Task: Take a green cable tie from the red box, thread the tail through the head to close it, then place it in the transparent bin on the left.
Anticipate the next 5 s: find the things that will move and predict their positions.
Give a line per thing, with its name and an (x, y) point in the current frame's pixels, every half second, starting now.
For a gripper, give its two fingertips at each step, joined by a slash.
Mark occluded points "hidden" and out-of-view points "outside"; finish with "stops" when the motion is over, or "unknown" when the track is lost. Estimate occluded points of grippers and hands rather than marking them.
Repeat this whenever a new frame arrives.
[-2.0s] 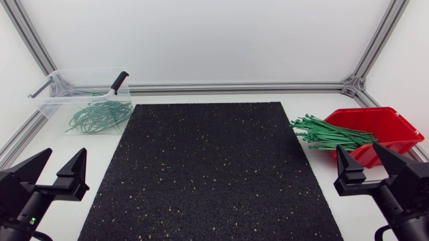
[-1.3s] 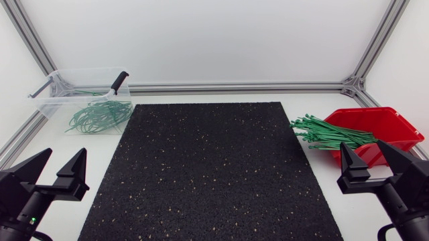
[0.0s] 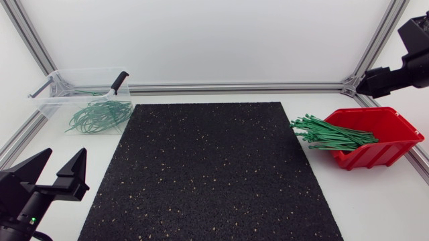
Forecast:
green cable tie: (343, 141) (343, 141) (343, 141) (343, 141) (343, 141) (343, 141) (338, 128) (330, 108) (322, 87) (269, 71) (191, 104)
robot's right gripper: (351, 94)/(385, 84) (355, 136)/(365, 113) (343, 161)/(341, 137) (338, 155)/(336, 143) (333, 156)/(331, 147) (331, 155)/(330, 151) (331, 155)/(331, 154) (336, 117)/(336, 116) (328, 71)/(328, 70) (258, 41)/(258, 41) (184, 68)/(184, 68)

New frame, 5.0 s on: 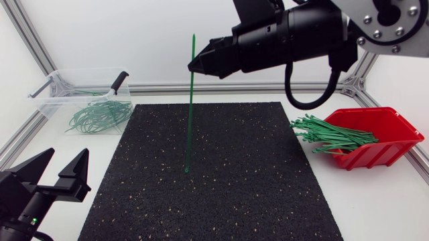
green cable tie: (191, 104) (165, 140) (202, 169) (210, 179) (203, 187) stops
robot's right gripper: (184, 68)/(184, 68) (164, 106)/(164, 106) (212, 130)/(212, 130) (222, 141)/(228, 139) (214, 161)/(225, 145) (207, 182)/(209, 155) (202, 203)/(196, 176) (196, 219)/(187, 198) (193, 222)/(181, 203) (187, 223)/(177, 208) (187, 224)/(180, 214)

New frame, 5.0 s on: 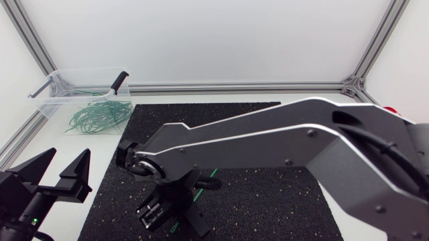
green cable tie: (203, 187) (212, 193) (214, 177) (212, 151) (206, 135) (201, 130) (197, 127) (193, 124) (191, 125) (189, 124) (187, 123)
robot's left gripper: (57, 149)/(93, 151) (57, 149)/(93, 151) (66, 149)/(101, 152) (74, 152)/(107, 156) (91, 126)/(115, 124) (123, 91)/(138, 75) (144, 78)/(160, 59) (152, 80)/(166, 65) (160, 77)/(171, 66) (161, 81)/(169, 74) (163, 75)/(168, 71)
robot's right gripper: (187, 224)/(180, 214) (184, 219)/(183, 218) (185, 189)/(185, 188) (181, 143)/(181, 142) (173, 114)/(174, 114) (175, 79)/(176, 78) (172, 74)/(173, 74) (169, 83)/(169, 82) (166, 87)/(166, 87) stops

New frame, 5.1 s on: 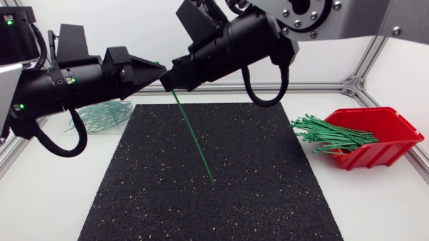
green cable tie: (186, 123) (188, 127) (192, 123) (193, 124) (194, 125) (194, 131) (187, 141) (187, 148) (186, 150) (183, 150) (180, 152)
robot's left gripper: (163, 75)/(168, 71) (164, 76)/(168, 73) (171, 80)/(174, 77) (172, 81)/(174, 79) (175, 82)/(175, 82) (170, 83)/(170, 83) (170, 96)/(170, 96) (172, 102)/(172, 102) (175, 98)/(175, 98) (174, 104)/(174, 104) (175, 107)/(175, 107)
robot's right gripper: (164, 85)/(165, 85) (165, 90)/(165, 90) (168, 87)/(168, 87) (169, 87)/(170, 87) (170, 88)/(171, 88) (167, 89)/(177, 84) (184, 111)/(197, 99) (216, 126)/(230, 108) (234, 151)/(248, 120) (235, 160)/(241, 125) (227, 159)/(227, 122)

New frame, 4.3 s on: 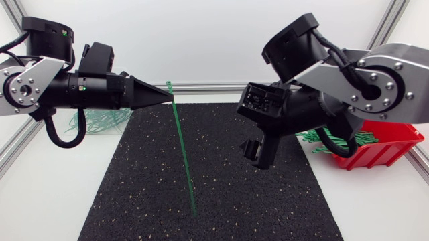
green cable tie: (184, 149) (181, 152) (178, 154) (176, 156) (177, 156) (179, 157) (182, 158) (185, 158) (186, 162) stops
robot's left gripper: (174, 100)/(174, 100) (174, 105)/(174, 105) (173, 110)/(173, 110) (171, 110)/(171, 110) (175, 116)/(175, 116) (177, 113)/(177, 113) (186, 111)/(186, 111) (191, 112)/(191, 112) (192, 114)/(192, 114) (193, 116)/(193, 116) (194, 118)/(194, 118)
robot's right gripper: (237, 151)/(248, 117) (233, 162)/(234, 125) (218, 157)/(212, 122) (209, 164)/(196, 137) (202, 166)/(185, 147) (202, 166)/(183, 156) (201, 180)/(181, 172) (195, 182)/(176, 174) (197, 175)/(178, 166) (189, 190)/(171, 185) (181, 197)/(169, 195)

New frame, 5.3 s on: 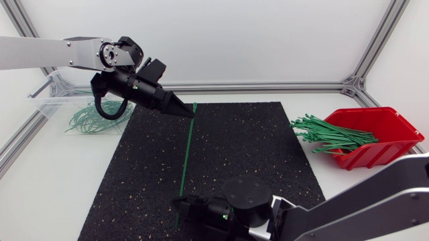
robot's right gripper: (180, 202)/(169, 201) (181, 198)/(174, 196) (185, 200)/(175, 198) (176, 201)/(170, 201) (171, 209)/(168, 209) (171, 207)/(170, 207) (164, 198)/(162, 197) (180, 209)/(169, 206) (179, 212)/(168, 211) (171, 211)/(162, 210) (169, 212)/(161, 211)

